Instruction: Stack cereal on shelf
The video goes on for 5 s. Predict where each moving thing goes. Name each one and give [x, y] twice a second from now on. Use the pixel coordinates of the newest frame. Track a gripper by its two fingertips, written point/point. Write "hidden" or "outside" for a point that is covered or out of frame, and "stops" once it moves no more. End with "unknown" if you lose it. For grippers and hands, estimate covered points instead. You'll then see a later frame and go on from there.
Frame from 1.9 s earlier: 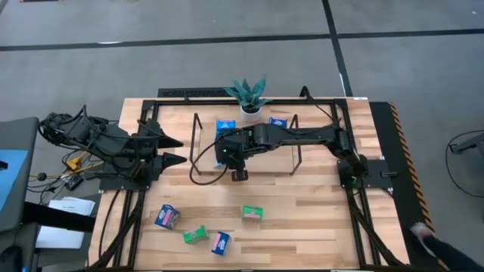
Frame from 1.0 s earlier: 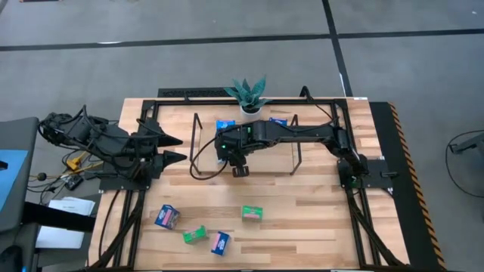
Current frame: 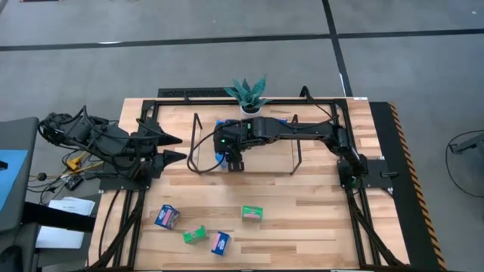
green cereal box: [252, 214] [252, 214] [252, 214] [252, 214] [252, 214] [252, 214] [252, 214] hidden hidden hidden [256, 196]
robot's right gripper: [225, 155]/[224, 144] [219, 161]/[218, 151] [221, 173]/[221, 171] [220, 167]/[220, 165] [219, 160]/[219, 159] [221, 158]/[221, 157] [257, 192]/[256, 181] [252, 221]/[253, 204] [252, 220]/[254, 203] stops

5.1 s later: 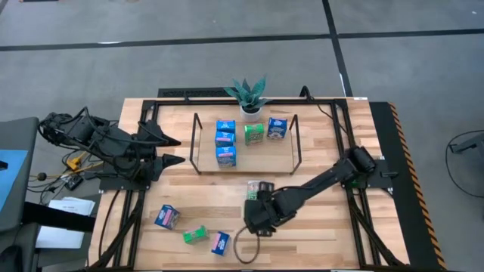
green cereal box: [256, 196] [256, 196] [256, 196] [255, 194] [254, 192] [255, 191] [258, 194] [270, 200] [274, 198] [271, 194] [274, 194]
robot's left gripper: [182, 144]/[185, 159] [182, 143]/[185, 158] [182, 142]/[185, 157] [189, 152]/[191, 166] [200, 163]/[203, 176] [206, 176]/[209, 186] stops
robot's right gripper: [256, 218]/[257, 203] [266, 211]/[268, 201] [268, 209]/[268, 209] [259, 209]/[259, 209] [259, 202]/[259, 202] [260, 198]/[260, 198] [264, 200]/[264, 200] [273, 209]/[273, 208] [277, 211]/[278, 211] [274, 203]/[275, 203] [274, 201]/[275, 201]

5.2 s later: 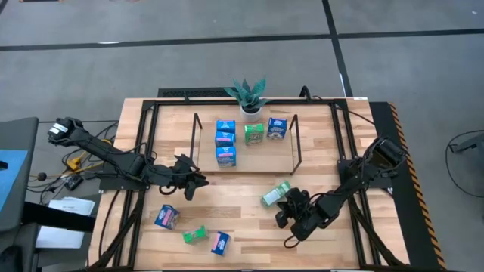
green cereal box: [276, 194] [276, 194] [276, 194] hidden hidden hidden hidden hidden hidden [248, 157] [246, 154]
robot's right gripper: [276, 203]/[276, 203] [275, 211]/[276, 210] [269, 213]/[270, 201] [269, 215]/[263, 199] [269, 217]/[263, 201] [268, 211]/[261, 196] [268, 209]/[262, 195] [266, 206]/[263, 198] [258, 198]/[256, 189] [248, 156]/[250, 148] [247, 149]/[249, 143]

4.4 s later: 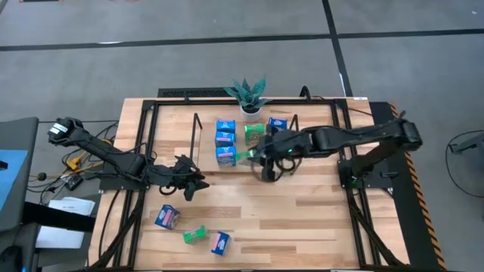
green cereal box: [248, 157] [246, 154] [245, 152] [252, 152] [260, 155] stops
robot's left gripper: [206, 178]/[209, 185] [206, 175]/[210, 182] [206, 173]/[210, 180] [206, 173]/[210, 180] [206, 173]/[210, 180] [206, 173]/[210, 179] [205, 170]/[210, 176] stops
robot's right gripper: [247, 160]/[248, 152] [247, 150]/[249, 143] [244, 150]/[247, 143] [246, 152]/[250, 143] [255, 156]/[259, 146] [266, 158]/[269, 149] [270, 166]/[270, 165] [269, 166]/[269, 166] [267, 160]/[267, 159] [263, 151]/[263, 151] [271, 158]/[271, 158]

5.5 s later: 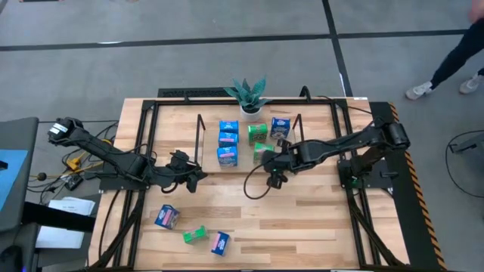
robot's left gripper: [203, 168]/[208, 174] [203, 168]/[208, 174] [203, 167]/[208, 173] [203, 175]/[208, 182] [196, 201]/[193, 209] [178, 233]/[174, 250] [179, 238]/[179, 255] [191, 230]/[192, 247] [189, 232]/[194, 252] stops
robot's right gripper: [268, 164]/[268, 164] [264, 158]/[264, 158] [260, 156]/[260, 155] [255, 158]/[256, 156] [262, 165]/[263, 159] [271, 181]/[272, 169] [272, 179]/[272, 168] [271, 177]/[271, 166] [268, 176]/[269, 166] stops

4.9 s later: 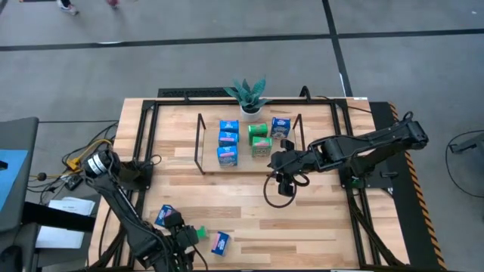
green cereal box: [195, 236] [195, 237] [197, 227] [198, 218] [206, 202] [217, 183] [227, 172] [232, 166] [236, 162] [240, 161] [240, 161]
robot's left gripper: [191, 233]/[196, 252] [191, 236]/[194, 249] [188, 233]/[190, 242] [195, 221]/[196, 229] [198, 196]/[198, 205] [216, 177]/[216, 185] [227, 167]/[227, 175] [228, 162]/[229, 170] [232, 158]/[233, 166] [237, 157]/[238, 166] [238, 157]/[239, 165]
robot's right gripper: [267, 176]/[267, 166] [267, 176]/[267, 167] [263, 174]/[263, 164] [257, 174]/[256, 163] [254, 177]/[250, 161] [250, 176]/[246, 158] [250, 175]/[247, 157] [253, 169]/[250, 148] [245, 172]/[242, 152] stops

